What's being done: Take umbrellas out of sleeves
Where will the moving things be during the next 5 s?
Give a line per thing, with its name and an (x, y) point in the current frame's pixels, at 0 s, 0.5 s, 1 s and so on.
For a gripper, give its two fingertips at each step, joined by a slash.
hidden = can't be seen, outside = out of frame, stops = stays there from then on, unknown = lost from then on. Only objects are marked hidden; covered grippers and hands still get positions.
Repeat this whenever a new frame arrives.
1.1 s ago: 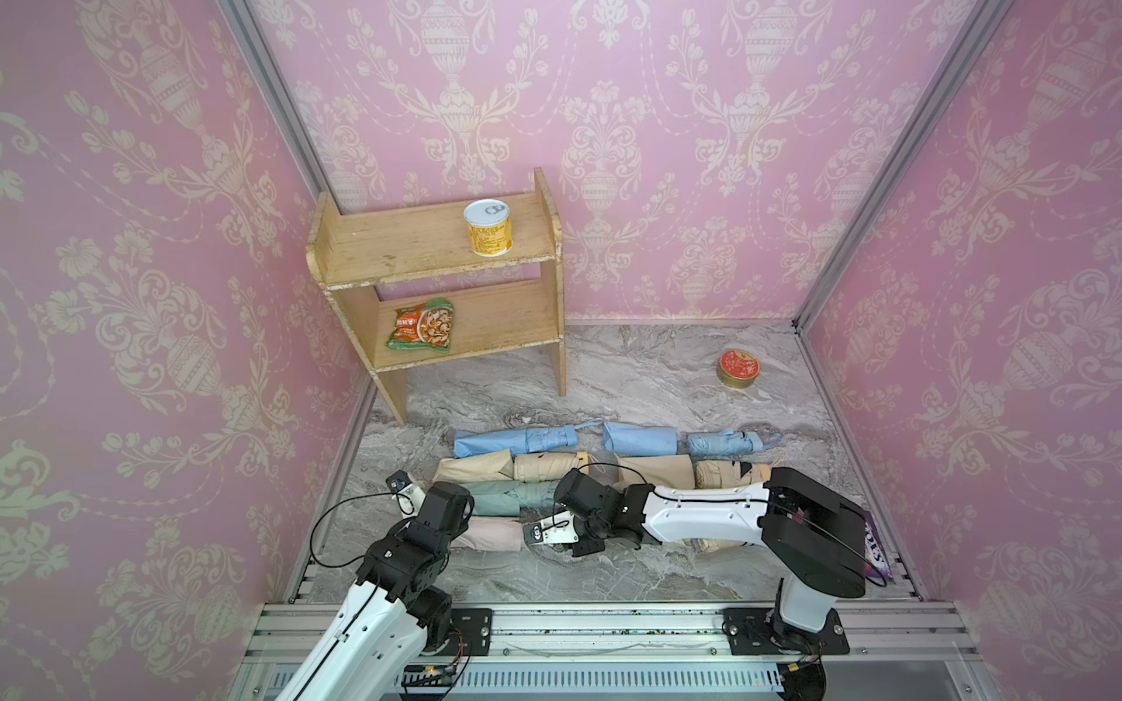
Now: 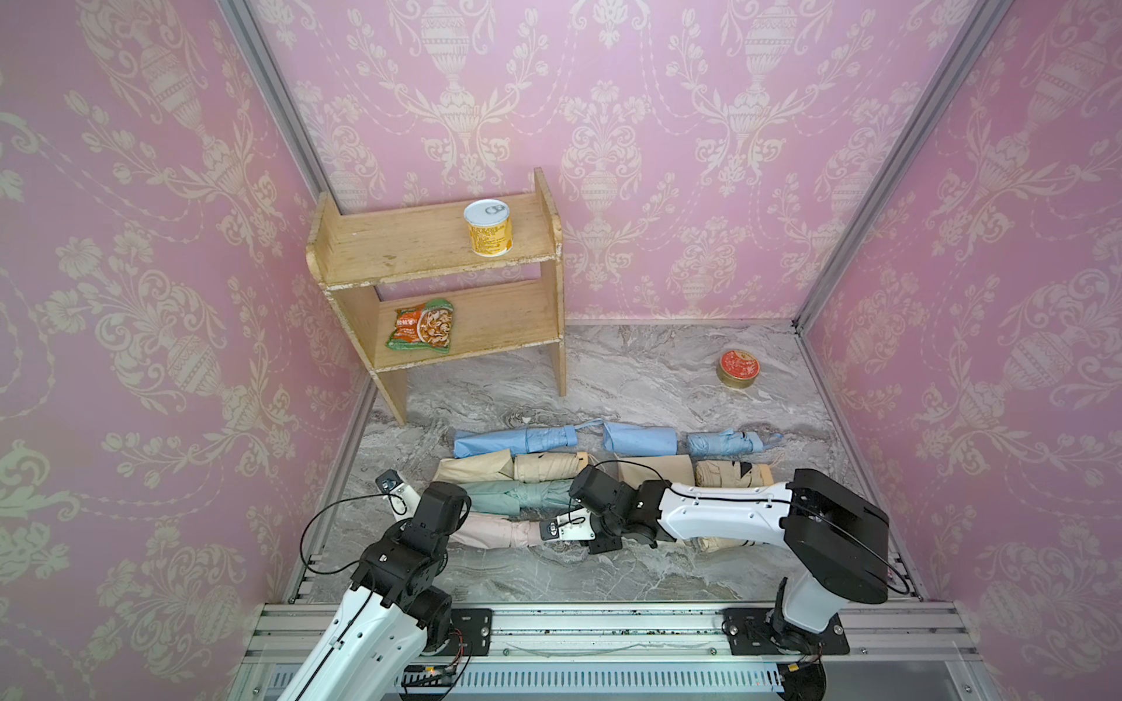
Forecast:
pink folded umbrella: (521, 533) (547, 533) stops
robot's left gripper: (424, 509)/(426, 508) (421, 510)/(428, 506) (408, 503)/(435, 484) (410, 473)/(449, 451) (416, 449)/(463, 429) (419, 434)/(466, 422) (418, 434)/(462, 426) (419, 425)/(463, 418) stops
robot's right gripper: (579, 534)/(576, 520) (584, 535)/(582, 521) (581, 542)/(575, 502) (597, 512)/(608, 459) (663, 450)/(704, 423) (725, 431)/(772, 431) (721, 423)/(766, 423) (711, 417)/(753, 417) stops

